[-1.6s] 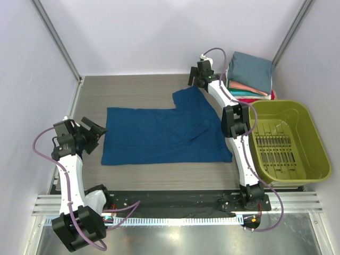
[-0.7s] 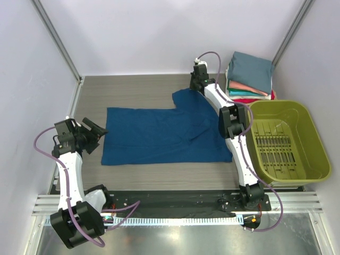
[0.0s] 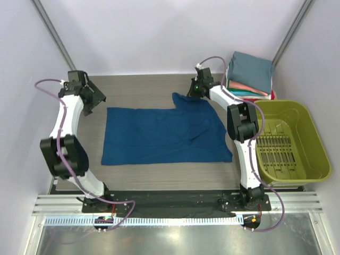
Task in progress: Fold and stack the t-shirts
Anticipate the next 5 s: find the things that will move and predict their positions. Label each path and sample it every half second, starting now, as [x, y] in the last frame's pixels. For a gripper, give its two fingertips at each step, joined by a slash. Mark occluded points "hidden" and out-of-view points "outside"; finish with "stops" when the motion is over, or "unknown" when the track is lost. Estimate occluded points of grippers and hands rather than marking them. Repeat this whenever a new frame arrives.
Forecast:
blue t-shirt with cartoon print: [169, 134] [168, 134] [168, 135] [168, 135] [168, 135] [167, 137] [166, 140] [167, 141] [167, 143] [168, 143] [166, 141]
robot's left gripper: [93, 111]/[104, 101] [104, 113]/[114, 107] [106, 111]/[114, 106] [110, 108]/[111, 108] [110, 111]/[110, 111] [107, 114]/[107, 114] [103, 115]/[103, 115] [101, 117]/[101, 117] [90, 131]/[101, 120] [103, 129]/[114, 119] [122, 142]/[133, 137]
robot's right gripper: [188, 96]/[188, 96] [187, 105]/[187, 105] [187, 106]/[187, 106] [187, 106]/[187, 107] [187, 102]/[187, 102] [194, 105]/[194, 105] [205, 113]/[205, 113] [210, 120]/[210, 120] [214, 142]/[224, 146] [205, 138]/[218, 144] [195, 132]/[208, 138]

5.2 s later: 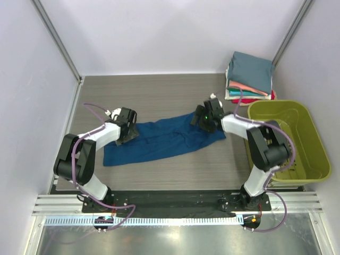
blue t-shirt with cartoon print: [165, 140] [171, 131] [171, 136] [171, 137] [171, 137] [171, 137] [171, 137] [171, 137] [171, 134] [171, 124] [171, 118]
robot's left gripper: [123, 142]/[134, 137] [158, 155]/[167, 150] [165, 177]/[175, 172] [153, 164]/[164, 161] [152, 172]/[163, 170] [140, 176]/[152, 175] [143, 184]/[153, 182] [147, 186]/[155, 183] [151, 183]/[151, 183] [150, 153]/[150, 153] [150, 123]/[150, 123]
robot's right gripper: [191, 124]/[203, 130] [172, 95]/[182, 99] [164, 91]/[173, 94] [163, 91]/[174, 93] [182, 96]/[195, 99] [194, 161]/[206, 163] [189, 183]/[196, 184] [192, 184]/[194, 184] [193, 182]/[194, 182] [189, 149]/[190, 149] [189, 126]/[189, 126]

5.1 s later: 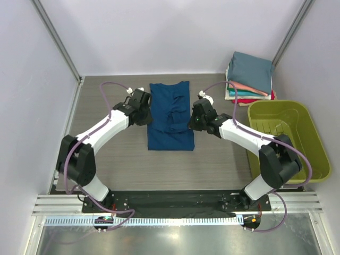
blue t-shirt with cartoon print: [171, 117] [171, 115] [171, 115] [171, 115] [171, 115] [171, 115] [171, 117] [171, 122] [171, 127] [170, 124] [167, 116]
robot's left gripper: [150, 121]/[150, 121] [150, 109]/[156, 107] [141, 113]/[148, 111] [146, 141]/[152, 138] [147, 144]/[153, 141] [149, 147]/[153, 145] [153, 146]/[153, 146] [152, 152]/[152, 152] [147, 138]/[147, 138] [145, 113]/[145, 113] [145, 96]/[148, 94]
robot's right gripper: [189, 125]/[189, 125] [182, 108]/[191, 111] [182, 107]/[191, 110] [191, 139]/[199, 141] [189, 143]/[196, 145] [189, 144]/[194, 145] [192, 146]/[192, 146] [195, 149]/[195, 149] [198, 136]/[198, 136] [197, 113]/[197, 113] [187, 98]/[193, 100]

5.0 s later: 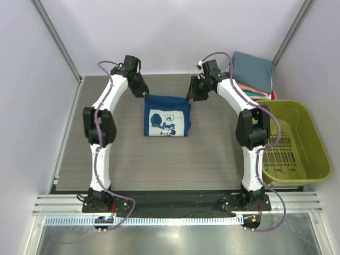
blue t-shirt with cartoon print: [167, 116] [167, 118] [167, 118] [169, 115] [194, 95] [217, 71] [235, 53] [243, 52] [247, 59] [246, 55] [249, 66]
robot's left gripper: [145, 96]/[148, 94] [136, 110]/[148, 100] [117, 116]/[133, 109] [108, 131]/[125, 126] [107, 131]/[125, 126] [108, 132]/[125, 127] [109, 132]/[126, 128] [110, 133]/[127, 129] [110, 134]/[127, 130] stops
robot's right gripper: [187, 98]/[194, 100] [187, 110]/[201, 115] [179, 106]/[191, 110] [181, 110]/[182, 110] [204, 77]/[204, 77] [227, 54]/[227, 54] [241, 35]/[241, 35] [249, 34]/[249, 34] [260, 41]/[261, 41] [258, 35]/[259, 35] [269, 54]/[274, 56]

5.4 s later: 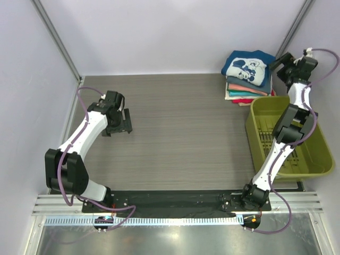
robot's left gripper: [112, 135]/[129, 132] [114, 134]/[131, 131] [114, 134]/[131, 131] [114, 134]/[131, 131] [114, 134]/[131, 131] [114, 134]/[131, 130] [114, 133]/[131, 130] [114, 133]/[131, 130] [114, 133]/[131, 130] [114, 133]/[130, 130] [109, 125]/[127, 121]
robot's right gripper: [269, 65]/[279, 74] [263, 74]/[271, 85] [257, 69]/[265, 80] [252, 78]/[260, 87] [256, 77]/[265, 87] [253, 84]/[257, 88] [259, 79]/[261, 80] [270, 77]/[271, 78] [270, 78]/[278, 88] [244, 66]/[255, 74] [209, 109]/[221, 113]

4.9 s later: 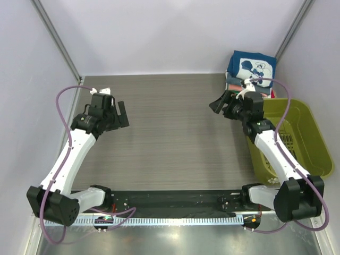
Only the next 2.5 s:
robot's left gripper: [109, 126]/[127, 122] [100, 129]/[118, 125] [90, 135]/[106, 128] [103, 127]/[119, 124] [104, 126]/[121, 124] unknown
robot's right gripper: [211, 104]/[223, 109] [204, 118]/[215, 122] [203, 122]/[212, 126] [201, 123]/[210, 127] [201, 125]/[210, 129] unknown

